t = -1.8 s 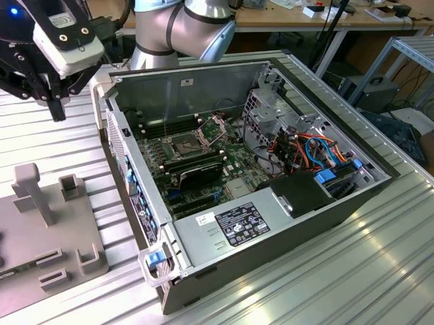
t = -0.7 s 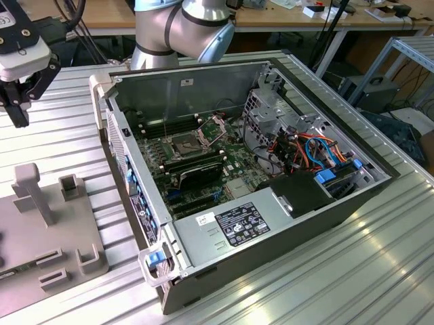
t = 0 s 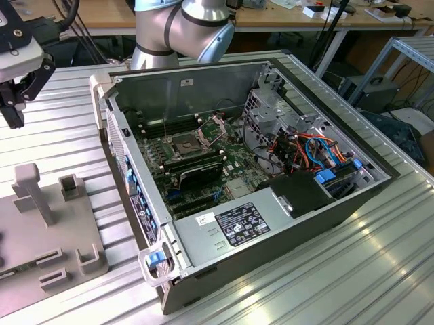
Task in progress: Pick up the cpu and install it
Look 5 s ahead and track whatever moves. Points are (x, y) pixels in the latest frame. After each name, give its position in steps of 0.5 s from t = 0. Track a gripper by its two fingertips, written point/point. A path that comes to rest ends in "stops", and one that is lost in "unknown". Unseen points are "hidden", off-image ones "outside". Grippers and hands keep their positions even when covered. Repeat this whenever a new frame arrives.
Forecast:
gripper: (22, 125)/(22, 125) (19, 125)/(18, 125) (18, 125)/(17, 126) (16, 126)/(16, 126) (15, 126)/(14, 126) (13, 126)/(13, 126) (10, 127)/(10, 127) (7, 127)/(6, 127) outside outside outside

